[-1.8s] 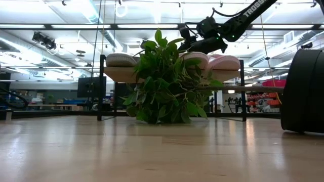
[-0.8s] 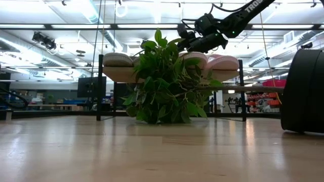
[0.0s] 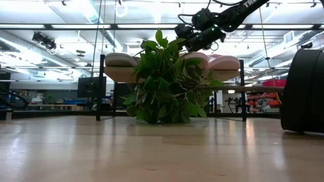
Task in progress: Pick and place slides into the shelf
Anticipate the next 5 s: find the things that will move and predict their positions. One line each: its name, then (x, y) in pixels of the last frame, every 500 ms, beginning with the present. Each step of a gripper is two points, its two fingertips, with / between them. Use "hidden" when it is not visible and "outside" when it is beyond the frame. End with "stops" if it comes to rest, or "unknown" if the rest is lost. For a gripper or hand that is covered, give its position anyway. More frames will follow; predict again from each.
grey slide sandal: (148, 61) (148, 61) (148, 61) (148, 61) (148, 61) (148, 61) (148, 61) (149, 59) (143, 60) (146, 52) (146, 49)
grey slide sandal: (122, 60) (122, 60) (122, 60) (122, 60) (122, 60) (122, 60) (122, 60) (121, 61) (111, 60) stops
pink slide sandal: (192, 61) (192, 61) (192, 61) (192, 61) (192, 61) (192, 61) (192, 61) (190, 61) (182, 61) stops
pink slide sandal: (222, 63) (222, 63) (222, 63) (222, 63) (222, 63) (222, 63) (222, 63) (220, 63) (211, 63) stops
wooden shelf with black frame: (171, 84) (171, 84) (171, 84) (171, 84) (171, 84) (171, 84) (171, 84) (171, 84) (161, 84) stops
robot's left gripper: outside outside outside outside (161, 44)/(161, 44) (162, 52)/(162, 52) (163, 58)/(163, 58) (160, 60)/(160, 60) (151, 59)/(151, 59) (146, 51)/(146, 51) (144, 47)/(144, 47)
robot's right gripper: (166, 53)/(171, 61) (167, 57)/(172, 64) (172, 33)/(176, 43) outside outside outside outside outside stops

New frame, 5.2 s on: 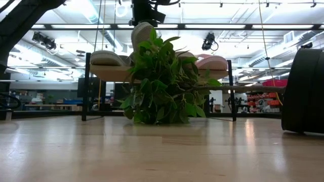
grey slide sandal: (146, 48) (144, 51) (142, 54) (140, 50) (137, 48) (139, 53) (140, 58) (140, 63) (142, 65) (144, 64) (145, 64)
robot's left gripper: (143, 48)/(143, 48) (145, 54)/(145, 54) (146, 56)/(146, 56) (145, 45)/(145, 45) (141, 41)/(141, 42) (142, 43)/(142, 43) (146, 56)/(146, 56) (147, 62)/(147, 62) (150, 64)/(150, 65) (153, 60)/(154, 61) (146, 34)/(149, 35)

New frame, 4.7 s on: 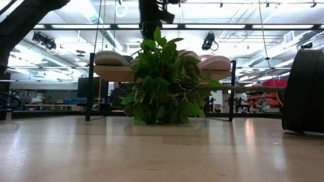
robot's left gripper: (151, 52)/(152, 54) (145, 20)/(149, 19) (149, 4)/(152, 3) (144, 0)/outside (117, 16)/(117, 15) (102, 31)/(102, 31) (95, 41)/(95, 41) (89, 32)/(89, 32) (84, 22)/(84, 22) (83, 38)/(83, 38) (83, 39)/(82, 37)
robot's right gripper: outside outside outside outside outside (269, 0)/(269, 0) (267, 3)/(267, 3) (267, 4)/(267, 4) (268, 4)/(268, 4) (268, 4)/(268, 4) (270, 25)/(270, 25)

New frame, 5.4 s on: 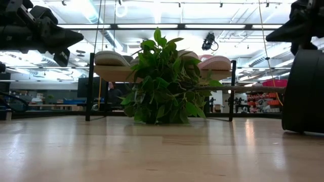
robot's right gripper: (267, 39)/(267, 39) (260, 39)/(260, 39) (253, 43)/(253, 43) (251, 39)/(251, 39) (258, 37)/(258, 37) (260, 43)/(260, 43) stops

